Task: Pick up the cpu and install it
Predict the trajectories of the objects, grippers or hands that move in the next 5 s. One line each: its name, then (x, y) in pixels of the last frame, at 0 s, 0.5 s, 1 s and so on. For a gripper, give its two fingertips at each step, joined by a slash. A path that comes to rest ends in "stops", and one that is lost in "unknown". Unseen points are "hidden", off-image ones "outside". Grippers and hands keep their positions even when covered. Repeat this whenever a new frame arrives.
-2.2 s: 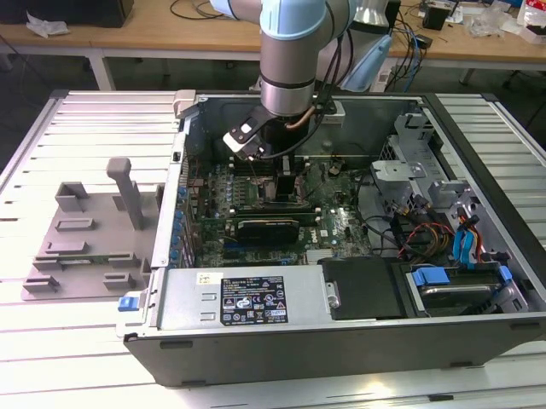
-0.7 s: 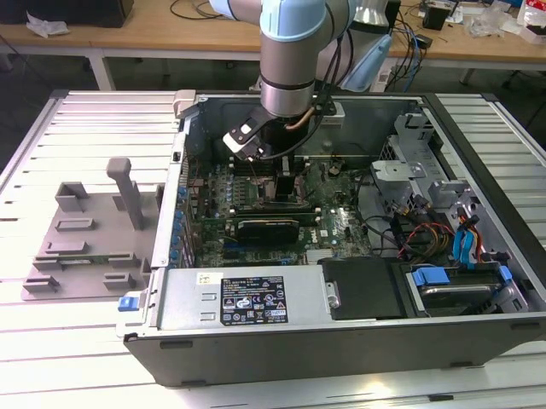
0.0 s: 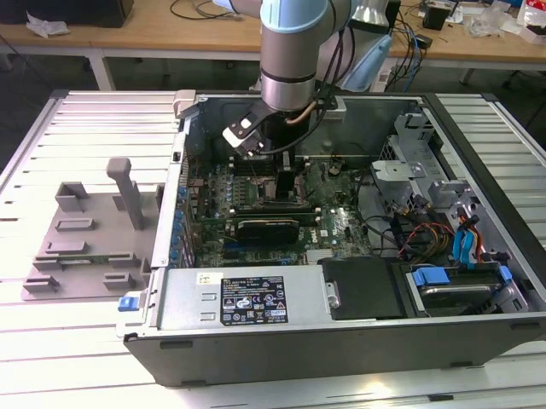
gripper: (282, 198)/(280, 178) (282, 195)/(280, 176) (281, 190)/(281, 183) (281, 186)/(281, 186) (280, 188)/(280, 188) (280, 190)/(280, 189) (280, 191)/(280, 191) (280, 189)/(280, 189) (281, 180)/(281, 180) (282, 173)/(282, 173) (282, 173)/(282, 172)

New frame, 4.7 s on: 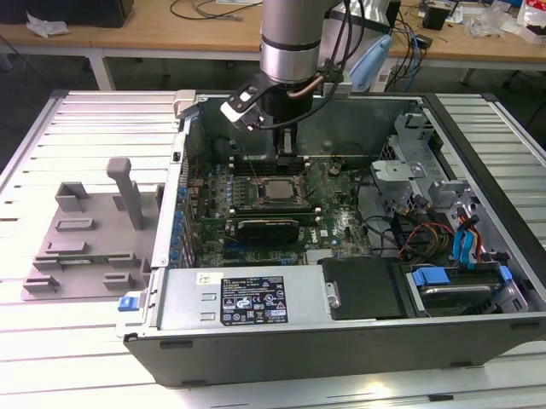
gripper: (282, 173)/(282, 173) (282, 173)/(282, 172) (282, 173)/(282, 172) (282, 167)/(282, 167) (283, 157)/(283, 157) (296, 157)/(296, 157) (314, 156)/(314, 156) (324, 156)/(324, 156) (337, 156)/(337, 156) (339, 158)/(339, 158) (339, 161)/(339, 161)

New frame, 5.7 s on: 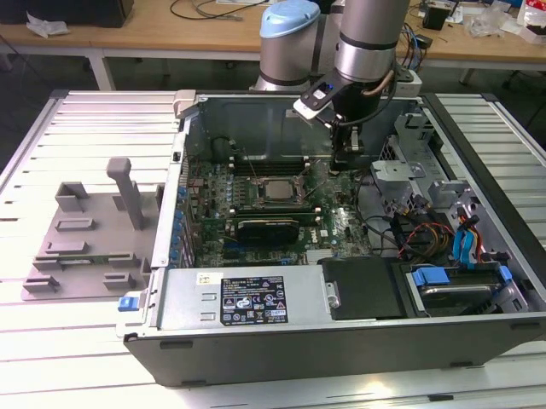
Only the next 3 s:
metal CPU socket load plate: (312, 179) (307, 178) (302, 178) (289, 184) (281, 189) stops
gripper: (336, 170)/(336, 170) (334, 170)/(334, 170) (319, 170)/(319, 170) (302, 171)/(302, 171) (298, 171)/(298, 171) stops

